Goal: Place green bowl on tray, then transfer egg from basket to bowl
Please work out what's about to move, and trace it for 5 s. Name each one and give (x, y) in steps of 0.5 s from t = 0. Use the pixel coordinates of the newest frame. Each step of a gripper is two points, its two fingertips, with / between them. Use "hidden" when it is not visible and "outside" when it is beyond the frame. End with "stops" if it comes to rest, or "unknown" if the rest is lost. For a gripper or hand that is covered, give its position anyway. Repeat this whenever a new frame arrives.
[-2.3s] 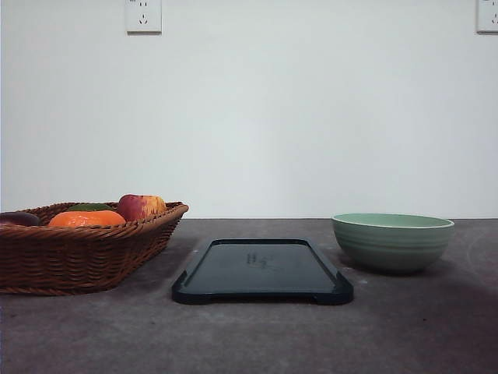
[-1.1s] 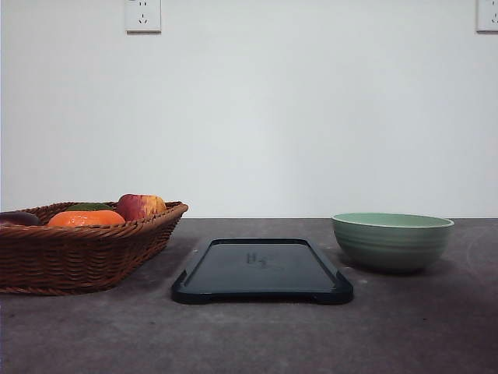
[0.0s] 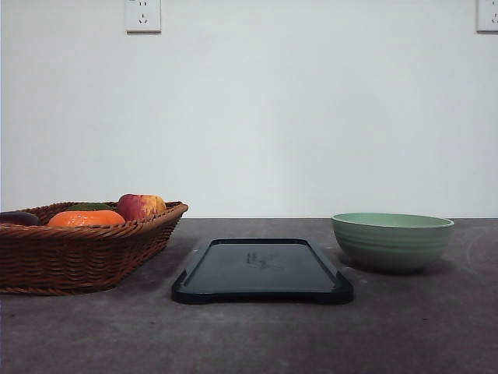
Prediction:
green bowl: (393, 242) (393, 242) (393, 242) (393, 242) (393, 242) (393, 242) (393, 215) (329, 197) (253, 206) (259, 231) (257, 234)
robot's left gripper: outside outside/(9, 110) outside/(17, 107) outside/(17, 107) outside/(17, 107) outside/(17, 107) outside/(17, 107) outside/(17, 107) outside/(17, 108) outside/(15, 111) outside/(15, 111)
robot's right gripper: outside (488, 153)/outside (478, 142)/outside (472, 118)/outside (438, 181)/(470, 191) (436, 232)/(457, 239) (448, 233)/(448, 233) (341, 165)/(341, 165) (293, 213)/(293, 213) (294, 229)/(295, 229) (279, 228)/(298, 232)

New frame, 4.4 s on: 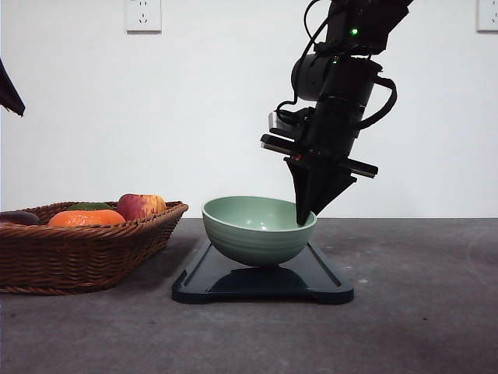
robot's left gripper: outside/(15, 111) outside/(15, 111) outside/(14, 112) outside/(7, 124) outside/(6, 125) outside/(21, 117) (48, 177)/(80, 173) (67, 222)/(97, 223) (72, 242)/(101, 244) (75, 248)/(93, 249) (74, 249)/(92, 250)
robot's right gripper: (294, 229)/(294, 229) (283, 230)/(297, 233) (282, 181)/(300, 185) (308, 160)/(328, 165) (399, 184)/(421, 187) (415, 173)/(438, 176) (415, 173)/(438, 176) (414, 172)/(436, 174) stops

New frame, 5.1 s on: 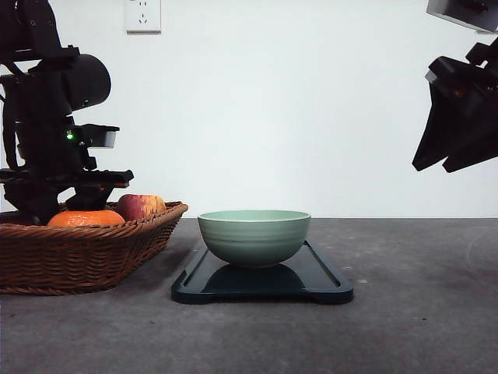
brown egg: hidden hidden (132, 142) (214, 130) (239, 179) (251, 226) (251, 230) hidden hidden hidden hidden
robot's left gripper: (74, 249)/(92, 250) (72, 228)/(89, 229) (115, 159)/(127, 156) (219, 121)/(231, 116) (253, 191)/(266, 188) (259, 235)/(274, 233) (263, 238)/(279, 236) (260, 241)/(284, 238) (259, 220)/(282, 217) (203, 145)/(225, 137) (69, 146)/(93, 139)

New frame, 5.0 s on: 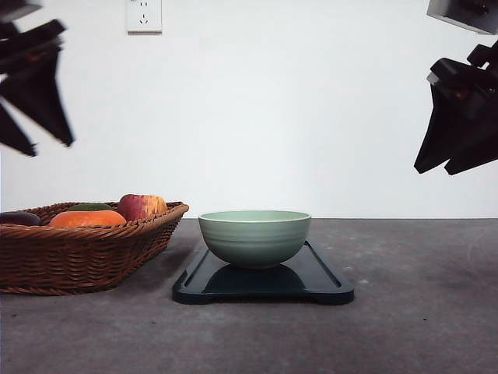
robot's left gripper: (45, 150)/(71, 143) (22, 163)/(26, 163) (21, 165)/(21, 165) outside outside outside stops
robot's right gripper: (414, 171)/(436, 174) (425, 174)/(428, 175) (424, 173)/(426, 173) (424, 173)/(426, 173) (424, 173)/(426, 173) (424, 173)/(425, 173) (424, 173)/(425, 173) (478, 129)/(480, 129) outside outside outside

